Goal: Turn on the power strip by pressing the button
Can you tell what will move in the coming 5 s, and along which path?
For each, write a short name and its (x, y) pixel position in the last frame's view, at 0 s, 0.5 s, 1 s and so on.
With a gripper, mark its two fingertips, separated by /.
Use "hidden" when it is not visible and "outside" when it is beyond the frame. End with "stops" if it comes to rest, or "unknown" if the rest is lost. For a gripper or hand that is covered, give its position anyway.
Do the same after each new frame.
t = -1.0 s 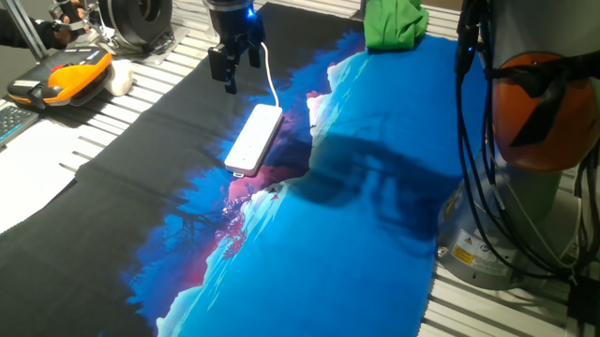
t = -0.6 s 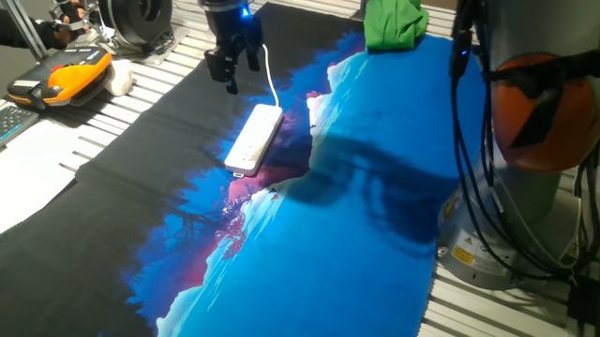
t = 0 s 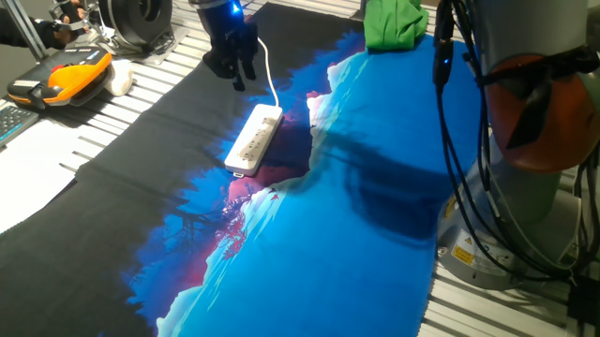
black robot gripper: (240, 90)/(251, 79) (243, 87)/(248, 83) (244, 86)/(247, 83) (244, 86)/(247, 83) (240, 85)/(246, 82) (238, 90)/(247, 87) (235, 96)/(248, 94) (234, 103)/(249, 100) (237, 110)/(251, 108) (239, 116)/(253, 116) (240, 120)/(254, 120)

